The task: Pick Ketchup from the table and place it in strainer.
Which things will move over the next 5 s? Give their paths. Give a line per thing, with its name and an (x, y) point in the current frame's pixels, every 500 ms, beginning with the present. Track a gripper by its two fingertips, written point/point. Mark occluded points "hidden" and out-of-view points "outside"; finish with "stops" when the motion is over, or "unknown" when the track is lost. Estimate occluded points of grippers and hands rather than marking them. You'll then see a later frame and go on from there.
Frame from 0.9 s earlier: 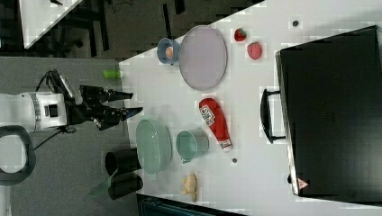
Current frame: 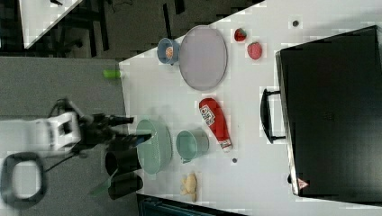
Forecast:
red ketchup bottle: (215, 123) (215, 123) (215, 123) (214, 123) (213, 122) (203, 121) (159, 116) (128, 118) (129, 136) (132, 147) (140, 147)
robot gripper: (133, 120)/(151, 136) (171, 121)/(188, 118) (187, 124)/(205, 116) (195, 124)/(213, 117) (200, 125)/(217, 119) (195, 124)/(212, 119) (152, 120)/(170, 114) (121, 123)/(140, 115) (122, 140)/(139, 135) (120, 147)/(136, 145) (115, 136)/(130, 137)

